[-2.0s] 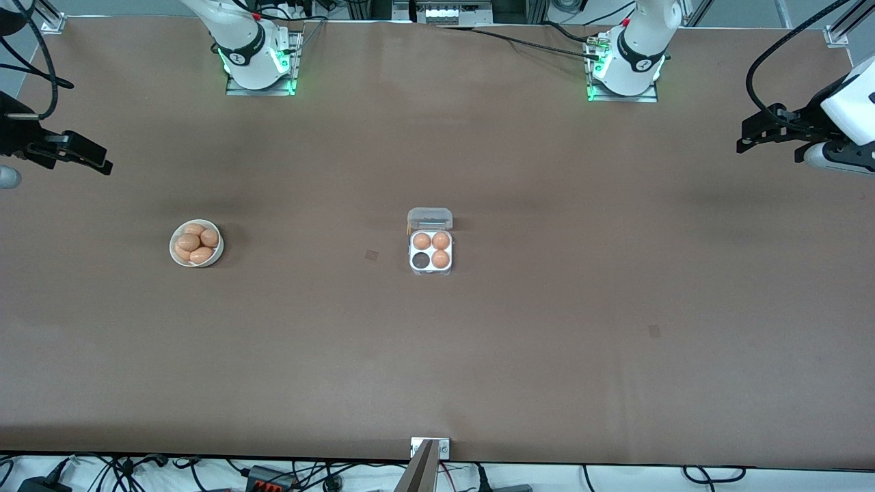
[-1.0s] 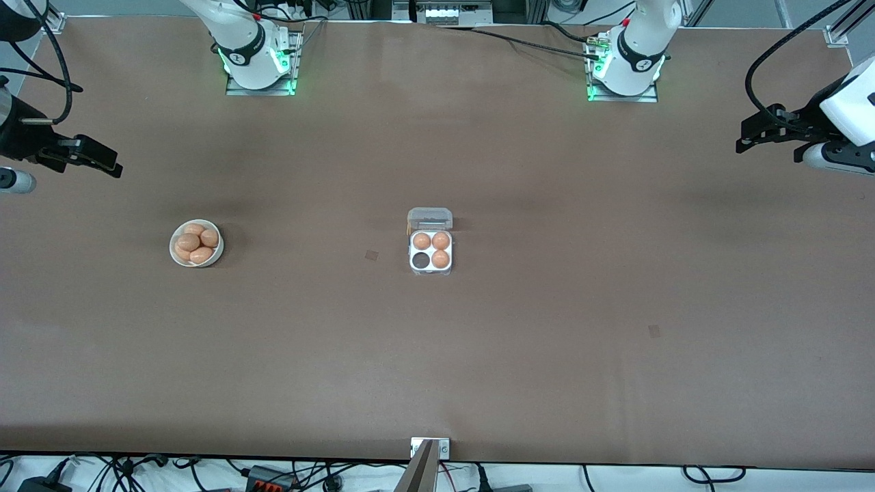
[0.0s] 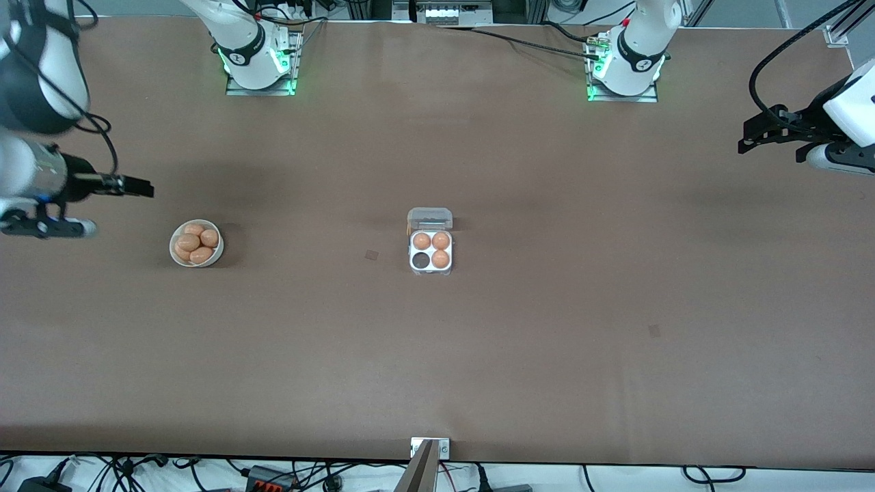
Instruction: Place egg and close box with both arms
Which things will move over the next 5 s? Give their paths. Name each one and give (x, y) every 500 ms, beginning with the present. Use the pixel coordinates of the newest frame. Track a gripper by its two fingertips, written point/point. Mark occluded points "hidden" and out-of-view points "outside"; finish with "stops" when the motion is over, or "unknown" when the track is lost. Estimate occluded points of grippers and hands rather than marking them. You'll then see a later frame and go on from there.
brown egg: (189, 242) (189, 242) (189, 242) (189, 242) (189, 242) (191, 241) (193, 241) (200, 241) (277, 246) (354, 251) (417, 256)
robot's right gripper: (104, 189)/(149, 192) (138, 225)/(179, 225) (159, 238)/(197, 236) (170, 236)/(202, 235) (175, 238)/(201, 237) (176, 240)/(200, 239) (180, 240)/(198, 239) (184, 243)/(204, 241) (245, 241)/(268, 242) (355, 254)/(374, 259) (407, 247)/(424, 254)

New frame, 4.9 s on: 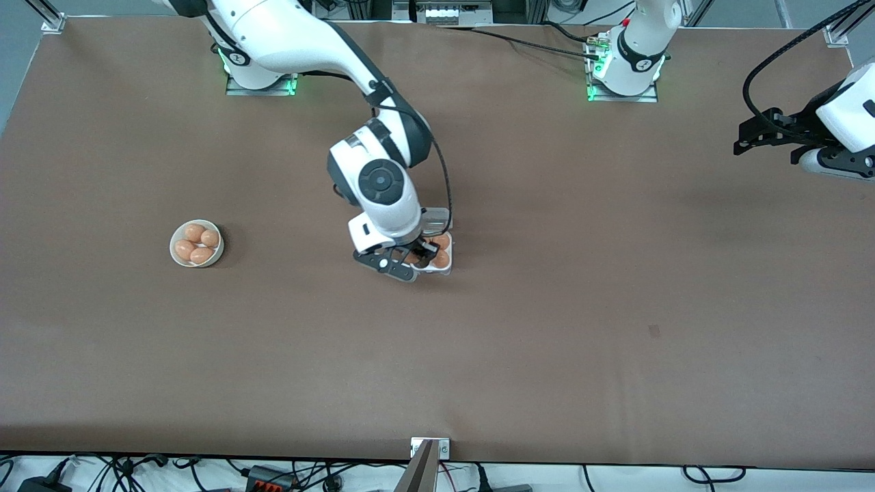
robot's left gripper: (737, 150)/(790, 159) (731, 149)/(782, 158) (730, 149)/(770, 156) (733, 150)/(750, 153) (738, 151)/(739, 151) (737, 143)/(737, 143) (728, 141)/(731, 141) (684, 126)/(688, 128) (619, 112)/(625, 114) (556, 108)/(561, 110) (483, 125)/(489, 126)
robot's right gripper: (402, 250)/(420, 257) (412, 243)/(428, 251) (413, 244)/(429, 251) (413, 248)/(429, 255) (410, 251)/(427, 258) (402, 250)/(430, 262) (361, 250)/(399, 262) (254, 223)/(303, 229) (119, 191)/(171, 188) (62, 179)/(116, 175) (52, 169)/(106, 165)

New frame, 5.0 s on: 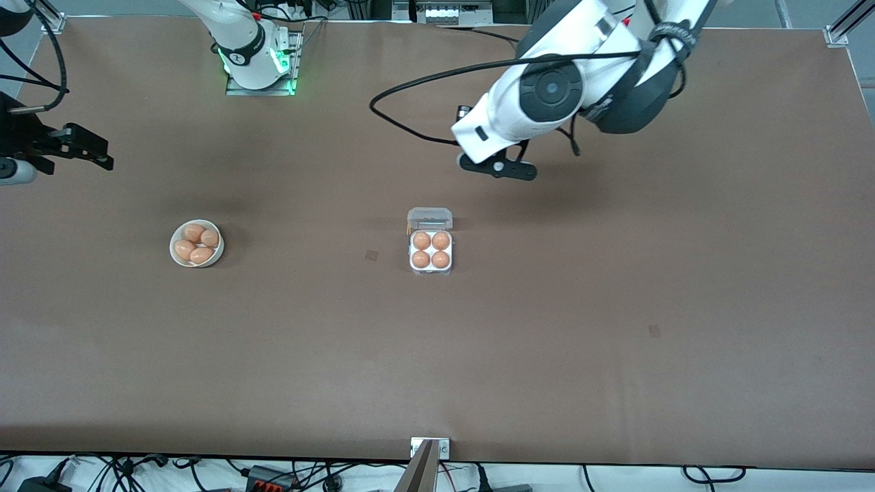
clear plastic egg box lid: (429, 219) (429, 219) (429, 219) (429, 219) (429, 221) (429, 225) (430, 231) (431, 240) (431, 248) stops
robot's left gripper: (480, 126)/(486, 127) (453, 147)/(458, 147) (435, 172)/(439, 173) (435, 190)/(441, 191) (432, 196)/(437, 197) (432, 199)/(437, 200) (432, 203)/(437, 204) (431, 216)/(437, 217) (436, 222)/(441, 222) (444, 235)/(454, 236) (467, 241)/(490, 245)

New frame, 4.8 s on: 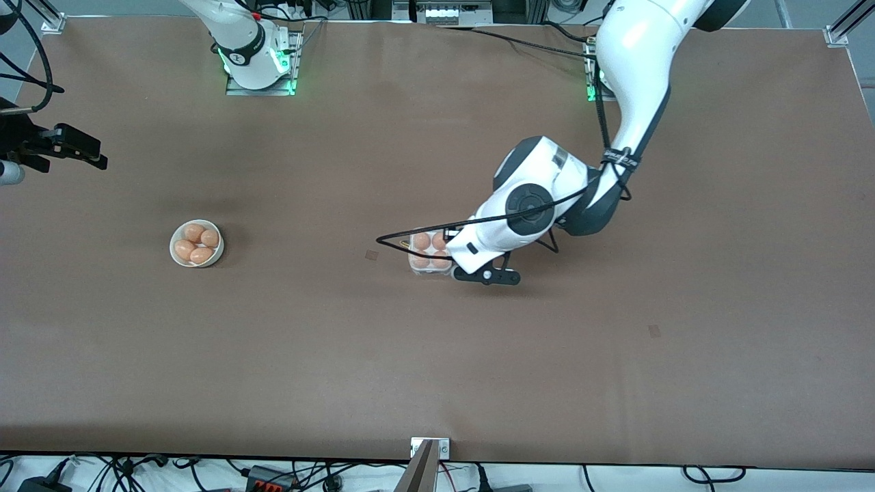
robot's left gripper: (454, 242)/(475, 244) (520, 244)/(544, 250) (573, 217)/(613, 232) (636, 177)/(685, 193) (686, 174)/(736, 184) (695, 169)/(748, 177) (689, 150)/(740, 152) (701, 159)/(753, 160) (713, 155)/(766, 158) stops

